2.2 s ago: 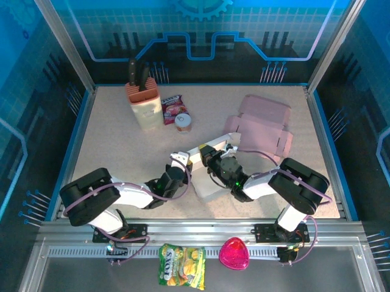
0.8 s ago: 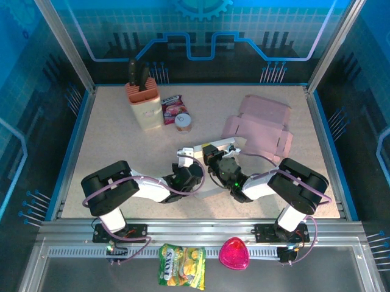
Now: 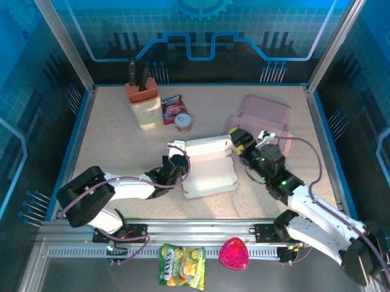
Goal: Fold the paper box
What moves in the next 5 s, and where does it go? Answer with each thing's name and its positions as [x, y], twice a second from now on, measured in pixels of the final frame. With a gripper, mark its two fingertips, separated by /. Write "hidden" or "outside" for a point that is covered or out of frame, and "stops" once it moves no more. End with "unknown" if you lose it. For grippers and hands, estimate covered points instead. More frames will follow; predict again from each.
white paper box: [208, 166] [201, 167] [200, 163] [200, 157] [200, 158] [200, 158] [200, 158] [200, 157] [202, 159] [203, 160] [205, 158]
robot's left gripper: [181, 150]/[182, 150] [175, 150]/[176, 151] [174, 145]/[175, 145] [177, 141]/[177, 141] [178, 143]/[178, 143] [178, 143]/[179, 143] [178, 144]/[179, 144] [177, 144]/[178, 144] [178, 146]/[179, 146] [182, 148]/[182, 148] [183, 149]/[184, 149]
robot's right gripper: [231, 131]/[236, 143] [241, 137]/[248, 144] [241, 138]/[245, 139] [235, 139]/[239, 138] [234, 139]/[237, 136] [228, 140]/[232, 136] [221, 140]/[226, 136] [218, 140]/[223, 136] [223, 133]/[224, 133] [228, 138]/[228, 137] [230, 137]/[231, 137]

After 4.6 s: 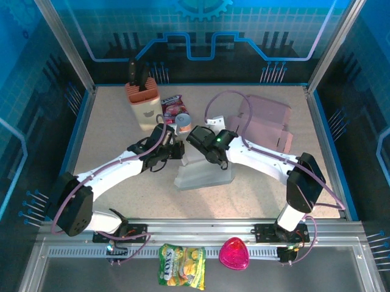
white paper box: [204, 161] [206, 158] [208, 159] [213, 160] [214, 159] [213, 160] [210, 164] [209, 168] [208, 171] stops
robot's left gripper: [182, 149]/[183, 149] [184, 150]/[185, 150] [185, 151]/[185, 151] [185, 150]/[186, 150] [185, 150]/[186, 150] [186, 152]/[186, 152] [187, 157]/[188, 157] [183, 158]/[186, 157] [181, 161]/[185, 160] [183, 162]/[185, 161] [182, 162]/[182, 162]
robot's right gripper: [228, 138]/[229, 138] [231, 135]/[231, 135] [233, 139]/[233, 139] [225, 143]/[235, 141] [230, 139]/[239, 137] [233, 141]/[233, 141] [232, 151]/[233, 151] [232, 152]/[233, 152] stops

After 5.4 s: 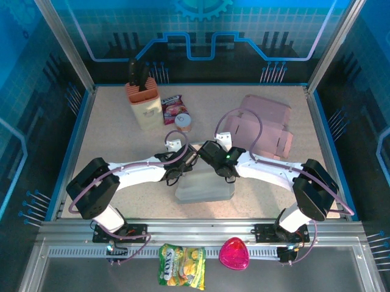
white paper box: [205, 173] [205, 172] [205, 171] [205, 170] [205, 171] [209, 170] [215, 167] [221, 164] stops
robot's left gripper: [180, 162]/[181, 162] [173, 158]/[183, 156] [176, 157]/[182, 157] [181, 155]/[181, 155] [174, 156]/[184, 155] [169, 150]/[183, 148] [156, 165]/[167, 163] [173, 180]/[183, 179] [185, 177]/[195, 177] [187, 173]/[199, 173] [187, 173]/[198, 173]
robot's right gripper: [228, 153]/[229, 153] [229, 153]/[230, 153] [230, 153]/[230, 153] [229, 153]/[230, 153] [230, 153]/[230, 153] [235, 158]/[236, 158] [241, 173]/[241, 174] [235, 184]/[235, 184] [226, 178]/[232, 189] [212, 148]/[224, 150] [192, 152]/[202, 150]

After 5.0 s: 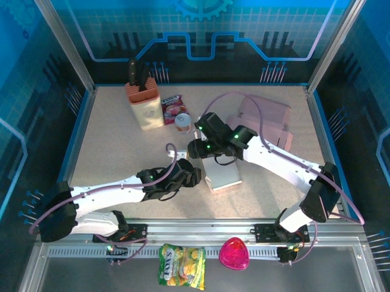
white paper box: [220, 162] [220, 162] [220, 162] [220, 162] [221, 161] [223, 163] [227, 166] [228, 166] [228, 166] [223, 165] [205, 162]
robot's left gripper: [187, 173]/[198, 173] [185, 173]/[196, 174] [184, 172]/[195, 172] [178, 174]/[189, 173] [175, 175]/[187, 175] [174, 176]/[186, 176] [178, 177]/[190, 178] [191, 161]/[203, 163] [197, 158]/[201, 159] [195, 155]/[195, 155] [177, 152]/[177, 153]
robot's right gripper: [192, 151]/[201, 150] [193, 152]/[201, 150] [194, 150]/[204, 148] [194, 152]/[198, 151] [214, 142]/[214, 142] [231, 142]/[232, 143] [233, 128]/[240, 138] [258, 122]/[267, 124] [252, 129]/[260, 130] [250, 132]/[258, 133] [229, 143]/[239, 139]

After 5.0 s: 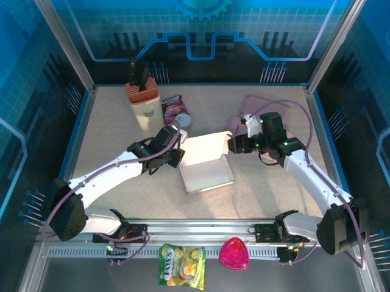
white paper box: [205, 162] [203, 162] [203, 160] [202, 155] [200, 149] [199, 155] [199, 159] [199, 162] [201, 165] [201, 167] [200, 169]
robot's left gripper: [177, 152]/[177, 153] [175, 150]/[175, 150] [176, 149]/[176, 149] [175, 144]/[176, 144] [176, 132]/[176, 132] [176, 141]/[176, 141] [177, 146]/[178, 146] [178, 151]/[178, 151] [179, 154]/[180, 154] [177, 156]/[177, 156] [177, 157]/[177, 157]
robot's right gripper: [229, 143]/[239, 139] [224, 146]/[231, 143] [226, 143]/[228, 143] [224, 140]/[225, 139] [222, 132]/[223, 132] [221, 141]/[222, 140] [222, 147]/[223, 147] [223, 152]/[225, 152] [216, 165]/[233, 162] [230, 158]/[245, 162] [223, 151]/[234, 158]

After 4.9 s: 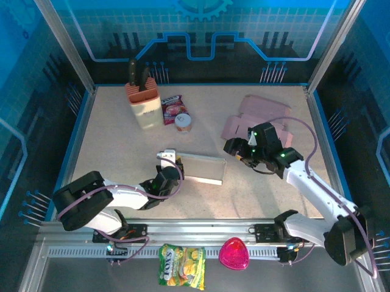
white paper box: [200, 169] [200, 170] [198, 171] [195, 173] [193, 172] [193, 171] [193, 171] [194, 172] [195, 173] [196, 175] [196, 178]
robot's left gripper: [177, 157]/[177, 157] [178, 160]/[178, 160] [176, 167]/[177, 167] [173, 173]/[175, 173] [163, 178]/[173, 177] [155, 176]/[172, 175] [147, 158]/[164, 154] [165, 159]/[177, 156] [170, 170]/[178, 168] [173, 176]/[178, 175] [173, 177]/[178, 176]
robot's right gripper: [225, 148]/[237, 156] [219, 160]/[229, 166] [218, 167]/[226, 173] [218, 172]/[226, 176] [218, 172]/[224, 176] [217, 173]/[225, 177] [216, 172]/[226, 178] [215, 175]/[224, 179] [216, 175]/[224, 179] [219, 173]/[225, 175] [218, 175]/[221, 176]

